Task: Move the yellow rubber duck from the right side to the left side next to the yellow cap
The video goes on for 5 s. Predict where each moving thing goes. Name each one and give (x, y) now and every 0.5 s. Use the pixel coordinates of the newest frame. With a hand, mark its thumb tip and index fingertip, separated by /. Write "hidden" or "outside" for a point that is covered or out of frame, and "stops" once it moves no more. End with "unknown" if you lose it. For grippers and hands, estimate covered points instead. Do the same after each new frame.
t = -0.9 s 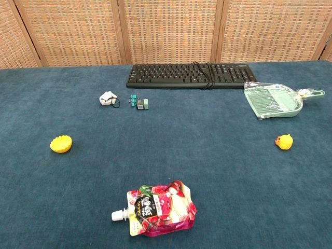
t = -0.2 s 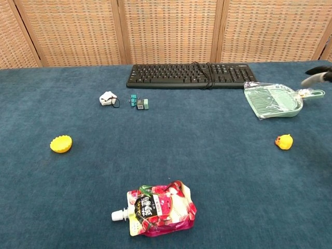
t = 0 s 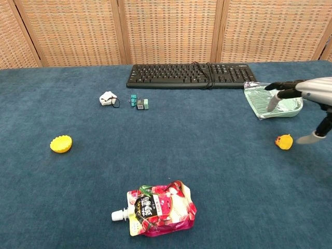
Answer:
yellow rubber duck: (284, 142) (284, 142) (284, 141) (283, 141) (283, 141) (273, 136) (236, 119) (168, 126) (164, 146) (169, 151) (169, 150)
right robot hand: (298, 142)/(269, 110) (284, 145)/(264, 126) (282, 146)/(266, 133) (288, 148)/(272, 135) (289, 148)/(274, 136) (279, 143)/(266, 132) (242, 126)/(229, 116) (175, 132)/(161, 124) (170, 152)/(156, 142) (189, 149)/(157, 126) (277, 98)/(239, 59)

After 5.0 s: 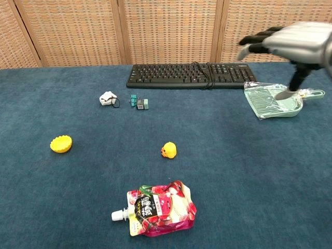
yellow rubber duck: (169, 150) (169, 150) (169, 150) (169, 150) (169, 150) (169, 150) (170, 150) (126, 112) (65, 120) (54, 133) (57, 138)
left robot hand: outside (0, 91)/(35, 52) (82, 129)/(123, 98) (131, 149)/(165, 129) (154, 154)/(179, 140) (162, 154)/(178, 146) (164, 155)/(176, 146) (119, 116)/(132, 107) (59, 125)/(72, 114) (49, 138)/(61, 127) (51, 143)/(62, 133)

